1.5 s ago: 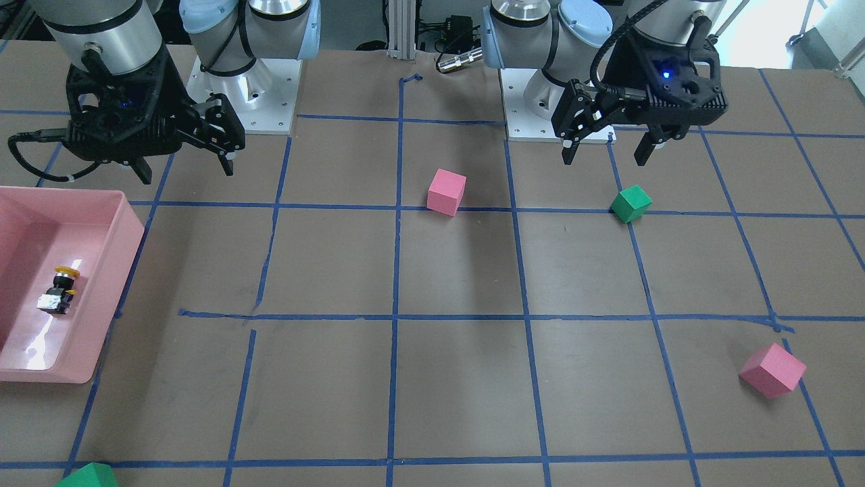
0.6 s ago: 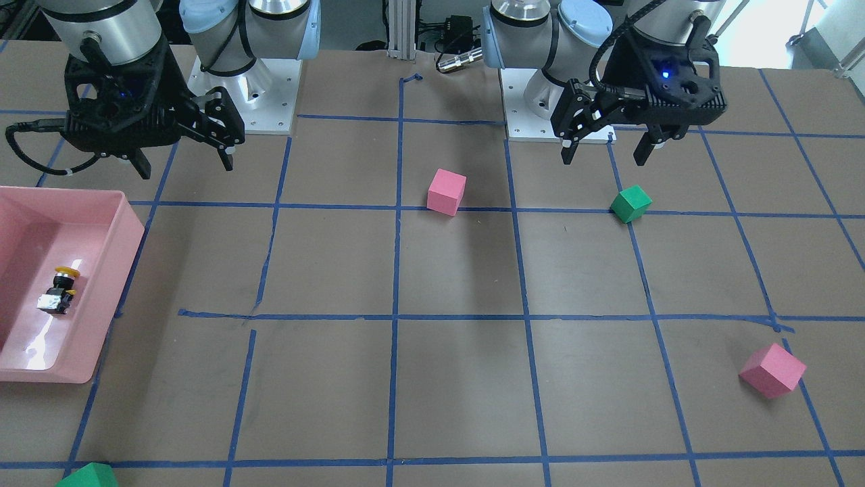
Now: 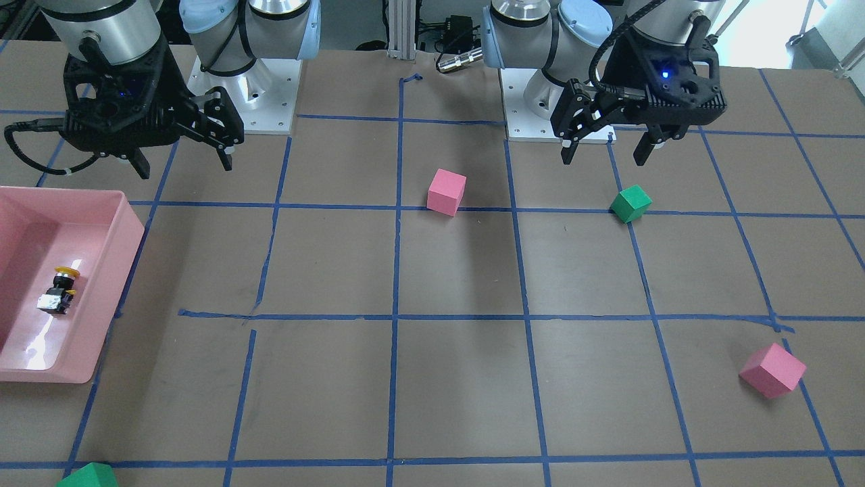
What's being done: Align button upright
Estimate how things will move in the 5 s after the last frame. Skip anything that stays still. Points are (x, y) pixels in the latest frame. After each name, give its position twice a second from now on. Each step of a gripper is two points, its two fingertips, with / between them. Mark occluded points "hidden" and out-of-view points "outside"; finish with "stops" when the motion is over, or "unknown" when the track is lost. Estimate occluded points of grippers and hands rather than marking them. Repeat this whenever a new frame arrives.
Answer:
robot's right gripper: (227, 166)/(151, 173) (227, 166)/(152, 173) (226, 169)/(151, 176) (201, 179)/(126, 185) (117, 206)/(42, 207) (68, 250)/outside (54, 286)/outside (46, 278)/outside (58, 281)/(6, 275) (73, 282)/(23, 277) (83, 280)/(34, 275)

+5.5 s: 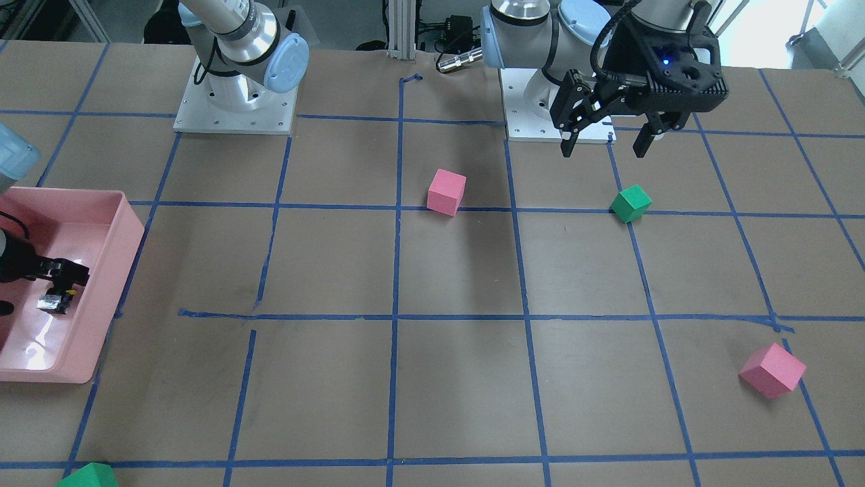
yellow-capped black push button: (58, 291) (50, 291) (42, 291) (16, 286) (93, 291) (174, 297) (269, 316) (338, 337) hidden hidden hidden
robot's right gripper: (85, 281)/(37, 275) (76, 281)/(51, 278) (61, 280)/(43, 278) (38, 275)/(19, 272) (19, 272)/outside (139, 276)/(115, 273) (301, 295)/(279, 294) (374, 319)/(354, 320) (397, 336)/(379, 340) (407, 348)/(389, 353) (419, 346)/(401, 351)

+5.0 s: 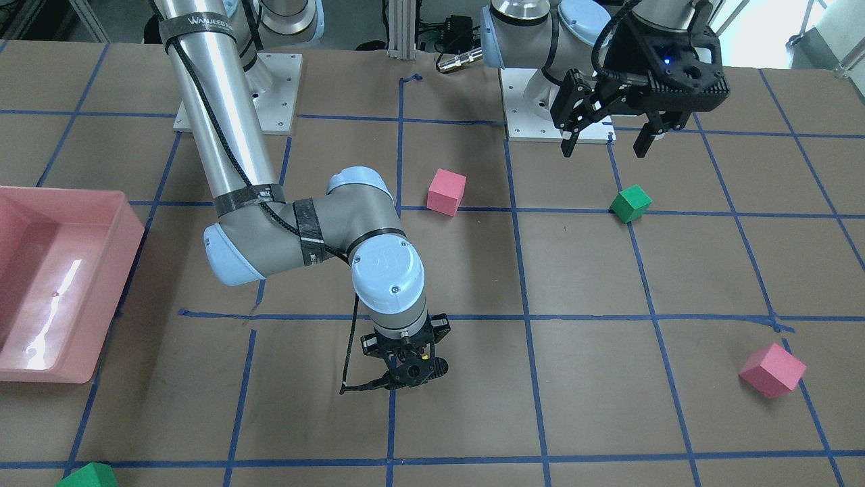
robot's left gripper: (638, 147)/(568, 152) (641, 150)/(571, 156) (641, 156)/(570, 162) (609, 195)/(543, 202) (549, 241)/(487, 248) (493, 271)/(438, 277) (452, 293)/(402, 297) (438, 312)/(390, 316) (443, 318)/(397, 327) (441, 329)/(396, 340) (436, 336)/(394, 345)
robot's right gripper: (419, 346)/(401, 351) (418, 344)/(398, 349) (426, 328)/(378, 341) (366, 302)/(307, 312) (265, 263)/(198, 267) (221, 212)/(149, 217) (219, 210)/(147, 215) (215, 205)/(143, 210) (213, 198)/(139, 203) (213, 188)/(138, 192) (212, 188)/(137, 192)

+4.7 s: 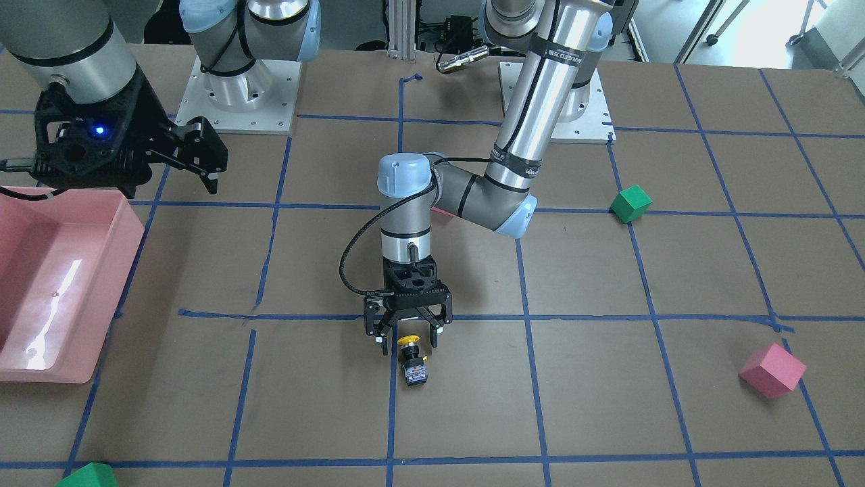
yellow-capped black push button: (412, 361) (412, 361) (411, 359) (408, 350) (405, 340) (402, 329) (398, 316) (394, 303) (387, 301) stops
robot's left gripper: (438, 334)/(394, 345) (436, 335)/(396, 343) (426, 340)/(404, 344) (424, 336)/(401, 340) (419, 327)/(396, 330) (414, 309)/(389, 312) (405, 280)/(381, 283) (403, 273)/(381, 280) (393, 283)/(376, 297) (397, 286)/(382, 302) (396, 286)/(381, 301)

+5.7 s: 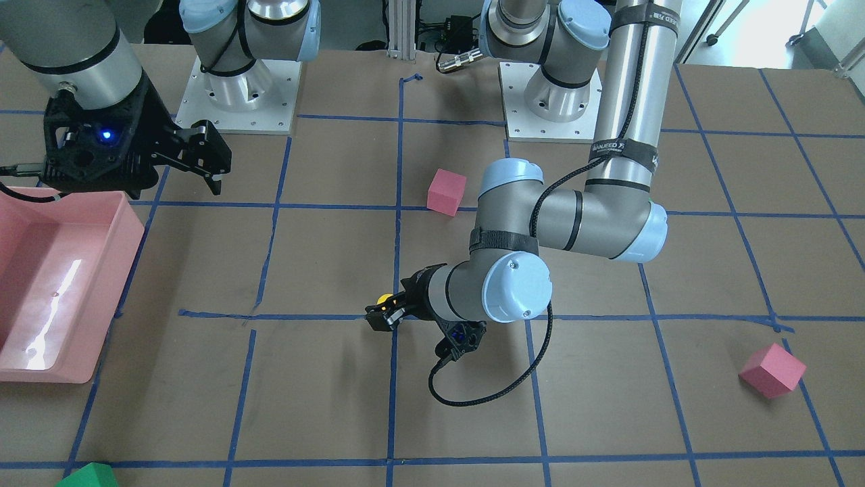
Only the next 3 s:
robot's left gripper: (403, 279)/(375, 306) (429, 270)/(387, 300) (486, 217)/(428, 226) (541, 159)/(473, 157) (566, 143)/(494, 135) (594, 158)/(521, 153) (618, 158)/(543, 156)

